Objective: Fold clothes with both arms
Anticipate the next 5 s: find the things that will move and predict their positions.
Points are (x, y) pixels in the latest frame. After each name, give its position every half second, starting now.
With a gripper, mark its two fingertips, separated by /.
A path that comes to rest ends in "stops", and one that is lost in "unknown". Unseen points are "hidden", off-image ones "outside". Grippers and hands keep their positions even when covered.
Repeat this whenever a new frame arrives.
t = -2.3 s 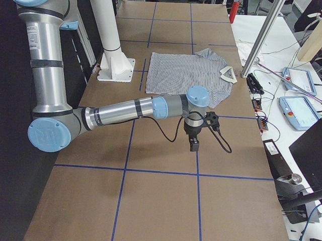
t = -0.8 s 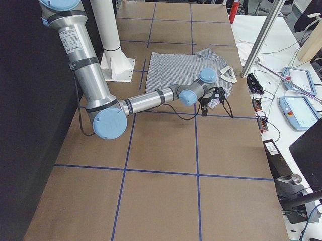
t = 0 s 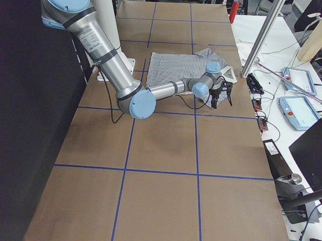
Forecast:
robot's left gripper: outside/(184, 2) outside/(184, 2) outside/(184, 2) outside/(183, 2) outside/(183, 2) outside/(183, 2) outside/(183, 1) (190, 6)/(188, 9) (198, 24)/(198, 28) (207, 42)/(208, 47) (210, 47)/(210, 50)
robot's right gripper: (217, 99)/(215, 108) (215, 101)/(213, 109) (214, 104)/(212, 110) (213, 104)/(213, 105) (213, 95)/(213, 95) (214, 81)/(214, 81) (214, 80)/(214, 80) (212, 75)/(210, 81) (208, 72)/(205, 82) (205, 72)/(202, 83) (203, 71)/(200, 82)

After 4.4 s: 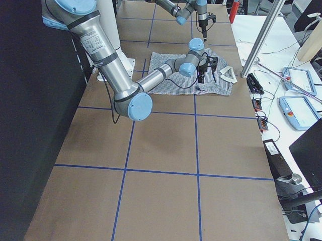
robot's left gripper: (204, 38)/(205, 42) (210, 46)/(210, 50) (209, 48)/(209, 52) (208, 50)/(208, 52) (210, 50)/(210, 50) (210, 55)/(210, 55) (212, 59)/(212, 60) (208, 66)/(208, 66) (208, 61)/(209, 64) (197, 50)/(197, 52) (194, 45)/(193, 46)
robot's right gripper: (206, 72)/(203, 83) (203, 71)/(200, 82) (203, 71)/(200, 82) (203, 71)/(200, 82) (203, 71)/(200, 82) (203, 71)/(200, 83) (202, 72)/(199, 83) (202, 73)/(199, 84) (202, 71)/(199, 82) (181, 68)/(176, 78) (156, 79)/(149, 86)

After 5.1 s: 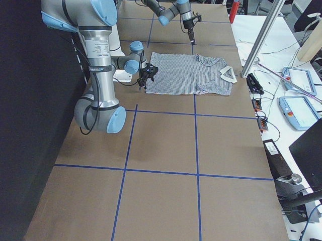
robot's left gripper: (194, 44)/(194, 46) (194, 44)/(193, 46) (194, 44)/(193, 46) (194, 44)/(193, 46) (194, 44)/(193, 46) (182, 43)/(183, 45) (162, 52)/(163, 54) (155, 51)/(156, 55) (153, 52)/(154, 55) (152, 53)/(153, 55) (152, 53)/(152, 53)
robot's right gripper: (153, 82)/(146, 89) (150, 87)/(143, 93) (149, 88)/(143, 94) (148, 91)/(146, 93) (147, 92)/(147, 92) (148, 88)/(148, 88) stops

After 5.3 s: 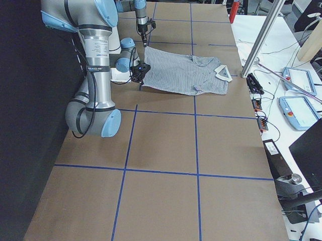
striped polo shirt: (185, 73) (188, 73) (191, 72) (194, 72) (194, 72) (195, 73) (195, 73) (195, 73) (195, 73) (192, 74) (179, 77)
robot's left gripper: (146, 48)/(146, 48) (146, 40)/(146, 41) (182, 42)/(182, 42) (202, 43)/(202, 43) (207, 47)/(207, 47) (207, 47)/(207, 48) (206, 46)/(206, 47) stops
robot's right gripper: (143, 84)/(143, 84) (147, 75)/(147, 76) (181, 78)/(181, 78) (207, 83)/(207, 83) (214, 86)/(214, 86) (216, 84)/(213, 88) (203, 81)/(199, 87) (189, 83)/(183, 90) (183, 85)/(178, 92) (181, 88)/(178, 93) (176, 87)/(176, 87)

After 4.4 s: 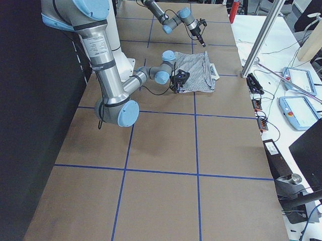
striped polo shirt: (195, 73) (182, 76) (169, 79) (156, 82) (155, 82) (154, 82) (154, 82) (154, 82) (154, 82) (154, 82) (166, 77)
robot's left gripper: (204, 46)/(205, 48) (204, 45)/(205, 47) (203, 45)/(204, 47) (198, 44)/(198, 45) (177, 48)/(179, 49) (161, 56)/(162, 58) (157, 58)/(159, 61) (160, 58)/(161, 61) (161, 59)/(162, 61) (162, 59)/(162, 61) (169, 56)/(169, 56)
robot's right gripper: (182, 86)/(177, 93) (178, 88)/(178, 89) (154, 84)/(154, 84) (124, 77)/(124, 77) (140, 75)/(134, 82) (160, 78)/(153, 88) (164, 79)/(157, 89) stops

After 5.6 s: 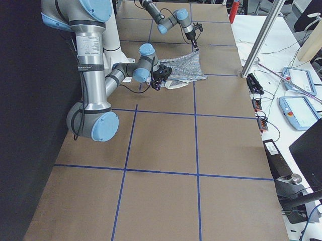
striped polo shirt: (180, 70) (185, 68) (189, 67) stops
robot's left gripper: (198, 51)/(198, 51) (213, 50)/(214, 51) (205, 44)/(205, 45) (202, 41)/(202, 42) (202, 41)/(202, 42) (202, 40)/(202, 42) (201, 40)/(201, 41) stops
robot's right gripper: (166, 80)/(159, 89) (168, 75)/(162, 85) (173, 68)/(168, 78) (171, 64)/(169, 72) (165, 66)/(167, 72) (161, 69)/(163, 75) (162, 77)/(164, 83) (164, 75)/(166, 81) (168, 66)/(165, 74) (167, 68)/(162, 75) (166, 69)/(161, 76)

